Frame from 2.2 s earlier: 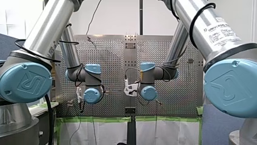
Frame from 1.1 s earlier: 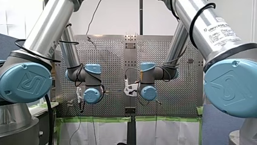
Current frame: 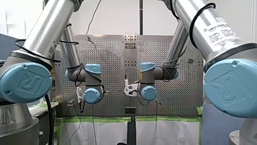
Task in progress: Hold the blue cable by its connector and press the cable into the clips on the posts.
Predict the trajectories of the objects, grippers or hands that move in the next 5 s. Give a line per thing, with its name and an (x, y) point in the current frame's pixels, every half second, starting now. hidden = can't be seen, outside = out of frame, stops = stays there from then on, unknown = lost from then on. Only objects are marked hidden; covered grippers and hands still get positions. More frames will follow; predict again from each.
blue cable: (94, 114) (94, 114) (94, 114) (94, 114) (94, 114) (93, 116) (92, 118) (91, 118) (91, 116) (92, 108) (94, 102)
robot's left gripper: (101, 88) (101, 88) (101, 88) (101, 88) (101, 88) (101, 88) (101, 90) (99, 92) (97, 90) (97, 82) (98, 69)
robot's right gripper: (137, 86) (137, 86) (137, 86) (137, 86) (137, 86) (134, 97) (135, 105) (135, 105) (134, 99) (132, 83) (128, 65)

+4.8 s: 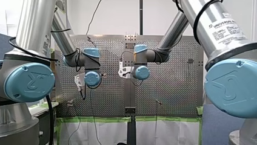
blue cable: (93, 104) (95, 98) (95, 91) (91, 89) (89, 88) (87, 87) (85, 87) (85, 88) (86, 87) (87, 87) (88, 86)
robot's left gripper: (97, 75) (97, 61) (93, 44) (89, 42) (84, 42) (80, 36) (77, 37) (79, 41) stops
robot's right gripper: (130, 74) (127, 53) (127, 45) (123, 45) (121, 37) (119, 38) (119, 38) (120, 40) (122, 43) (125, 43) (128, 41)

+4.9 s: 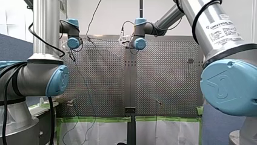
blue cable: (88, 86) (88, 85) (87, 83) (87, 83) (88, 84) (89, 84) (91, 84) (92, 84) stops
robot's left gripper: (79, 40) (79, 40) (79, 42) (79, 43) (78, 40) (80, 43) (82, 42) (83, 41) (86, 36) stops
robot's right gripper: (127, 41) (131, 41) (134, 40) stops

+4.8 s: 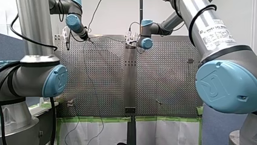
blue cable: (93, 84) (93, 84) (93, 84) (93, 84) (93, 84) (93, 84) (93, 84) (93, 84) (92, 85) (90, 87) (88, 87)
robot's left gripper: (85, 36) (86, 37) (87, 36) (91, 38) (93, 38) (95, 38) (96, 38) (95, 38) (96, 39) (98, 46) (103, 55)
robot's right gripper: (134, 41) (134, 41) (134, 42) (134, 42) (134, 42) (134, 42) (134, 42) (134, 42) (134, 44) (136, 53) (134, 64)

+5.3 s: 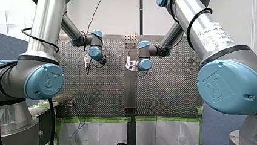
blue cable: (87, 87) (85, 84) (87, 81) (91, 80) (95, 79) (99, 78) (102, 79) (105, 79) (107, 79) (109, 80) (111, 81)
robot's left gripper: (104, 61) (107, 71) (111, 76) (114, 84) (116, 92) (120, 99) (124, 102) (131, 107) (137, 112) (142, 106) (145, 105)
robot's right gripper: (136, 68) (139, 74) (142, 84) (147, 98) (151, 99) (155, 107) (163, 108) (168, 106) (172, 106) (176, 108) (183, 106)

